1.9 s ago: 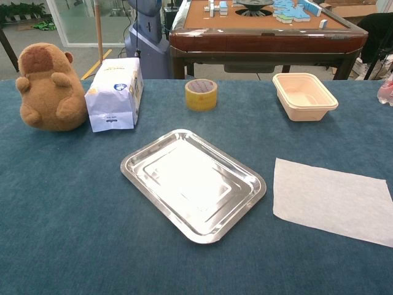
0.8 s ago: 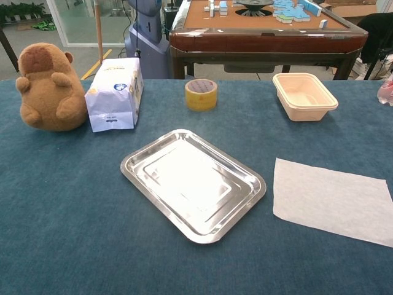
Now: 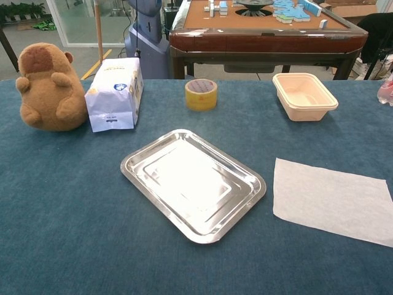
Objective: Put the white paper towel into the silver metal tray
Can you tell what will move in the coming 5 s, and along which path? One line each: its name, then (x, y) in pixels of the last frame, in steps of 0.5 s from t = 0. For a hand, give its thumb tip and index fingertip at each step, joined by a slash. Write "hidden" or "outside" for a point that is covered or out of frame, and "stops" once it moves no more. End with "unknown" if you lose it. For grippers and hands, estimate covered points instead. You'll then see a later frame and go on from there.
white paper towel: (335, 200) (335, 200) (335, 200) (335, 200) (334, 200) (332, 199) (327, 196) (324, 193) stops
silver five-fingered robot hand: outside outside (392, 230)/(387, 206) (392, 234)/(383, 210) (392, 233)/(385, 210) (392, 229)/(375, 210) (392, 227)/(370, 211) (387, 224)/(367, 210) (384, 224)/(366, 210) (383, 223)/(367, 212) (376, 215)/(370, 211)

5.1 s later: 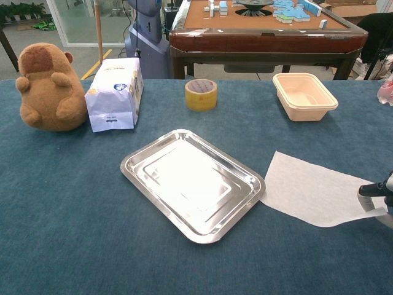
white paper towel: (323, 190) (320, 184) (325, 168) (332, 152) (309, 144) (273, 144) (247, 145) (219, 155) (214, 161) (207, 161) (201, 163)
silver five-fingered robot hand: (375, 213)/(370, 211) (376, 185)/(372, 184) (382, 152)/(377, 150) (382, 126)/(378, 124) (343, 118)/(338, 112) (295, 122)/(291, 115) (275, 119)/(271, 113) (270, 127)/(265, 122) (263, 134)/(259, 128) (242, 139)/(238, 133) (231, 143)/(225, 130)

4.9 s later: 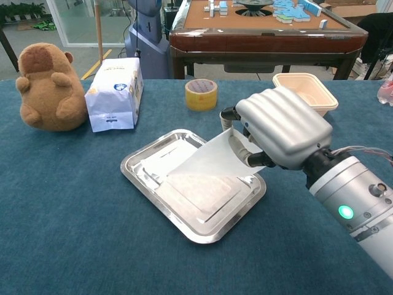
white paper towel: (203, 161) (195, 173) (198, 186) (198, 186) (198, 186) (198, 186) (197, 186) (196, 184) stops
silver five-fingered robot hand: (232, 139)/(228, 133) (227, 160)/(212, 121) (227, 167)/(204, 114) (239, 162)/(220, 140) (254, 173)/(232, 172) (255, 186)/(234, 193) (250, 196)/(231, 202) (247, 195)/(228, 202) (242, 188)/(222, 194) (251, 164)/(234, 174) (309, 139)/(299, 139)

